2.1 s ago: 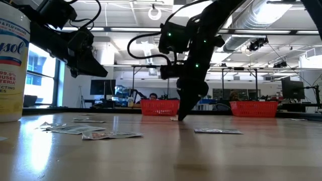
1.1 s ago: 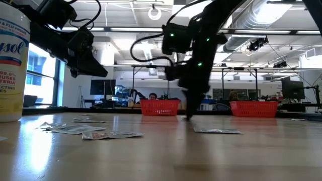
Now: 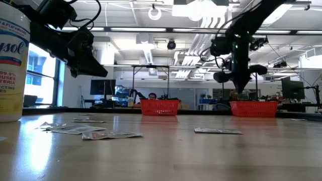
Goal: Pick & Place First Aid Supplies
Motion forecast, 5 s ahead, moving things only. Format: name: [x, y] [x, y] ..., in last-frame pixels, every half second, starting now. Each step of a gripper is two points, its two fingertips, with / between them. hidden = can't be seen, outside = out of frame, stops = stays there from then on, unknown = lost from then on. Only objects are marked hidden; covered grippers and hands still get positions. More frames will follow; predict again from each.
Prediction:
flat white packet: [296, 120] [296, 120] [296, 120] [296, 120] [296, 120] [285, 119] [269, 119] [268, 119] [266, 119] [264, 119] [255, 108]
robot's right gripper: [240, 94]/[240, 94] [246, 110]/[248, 110] [247, 86]/[253, 85] [280, 103]/[288, 102] [293, 119]/[305, 118] [278, 119]/[289, 119] [269, 120]/[277, 121] [263, 116]/[270, 116] [268, 125]/[274, 124] [274, 126]/[274, 126] [251, 99]/[251, 99]

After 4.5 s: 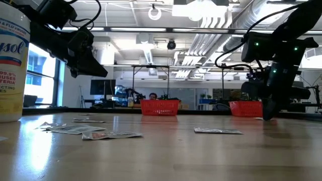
flat white packet: [264, 119] [255, 108] [245, 97] hidden hidden hidden hidden hidden hidden hidden hidden
silver foil packet: [218, 131] [218, 131] [218, 131] [218, 131] [218, 131] [218, 131] [216, 131] [213, 129] [209, 128] [205, 113] [214, 89]
robot's right gripper: [274, 126]/[274, 126] [251, 99]/[251, 99] [246, 98]/[246, 98] [246, 105]/[249, 105] [225, 95]/[231, 95] [219, 99]/[220, 102] [228, 130]/[225, 130] [223, 134]/[221, 132] [225, 137]/[224, 137] [210, 107]/[210, 107] [214, 88]/[214, 88]

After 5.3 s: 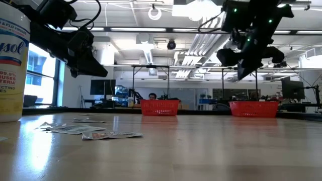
robot's right gripper: [240, 79]/[240, 79] [250, 93]/[251, 93] [247, 98]/[251, 98] [242, 85]/[246, 86] outside outside outside outside outside [282, 129]/[282, 129] [246, 115]/[249, 115]

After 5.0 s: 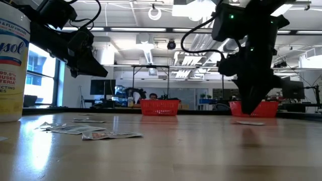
white foil packet: [249, 123] [249, 123] [250, 122] [247, 116] [244, 97] [245, 95] hidden hidden hidden hidden hidden
robot's right gripper: [246, 115]/[249, 115] [262, 126]/[265, 126] [263, 128]/[264, 128] [260, 125]/[260, 125] [249, 90]/[249, 90] [248, 95]/[248, 95] [254, 102]/[256, 102] [245, 84]/[251, 83] [287, 84]/[294, 86] outside outside

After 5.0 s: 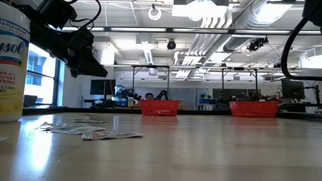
red-printed sachet: hidden hidden [268, 126] [268, 126] [267, 125] [264, 124] [244, 114] [212, 99] [180, 84] [161, 87] hidden
robot's right gripper: outside outside [238, 99]/[259, 110] [255, 110]/[257, 110] [254, 127]/[248, 123] [259, 138]/[255, 134] [253, 136]/[252, 135] [216, 112]/[216, 112] [171, 80]/[171, 80] [152, 89]/[152, 89] [158, 99]/[160, 99]

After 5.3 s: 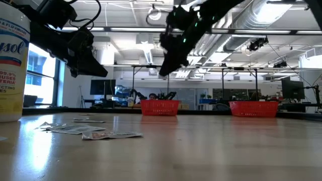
white paper packet: hidden hidden hidden hidden hidden hidden [302, 109] [254, 102] hidden hidden hidden
robot's left gripper: [106, 74]/[107, 73] [106, 74]/[107, 73] [106, 74]/[107, 73] [106, 74]/[107, 73] [106, 74]/[107, 73] [106, 74]/[107, 73] [106, 74]/[107, 73] [106, 74]/[107, 73] [106, 74]/[107, 73] [109, 69]/[110, 67] [111, 67]/[112, 66]
robot's right gripper: [159, 74]/[162, 75] [242, 69]/[243, 76] outside outside outside outside outside [253, 103]/[253, 103] [185, 74]/[185, 74] [170, 74]/[170, 74] [166, 97]/[166, 97]

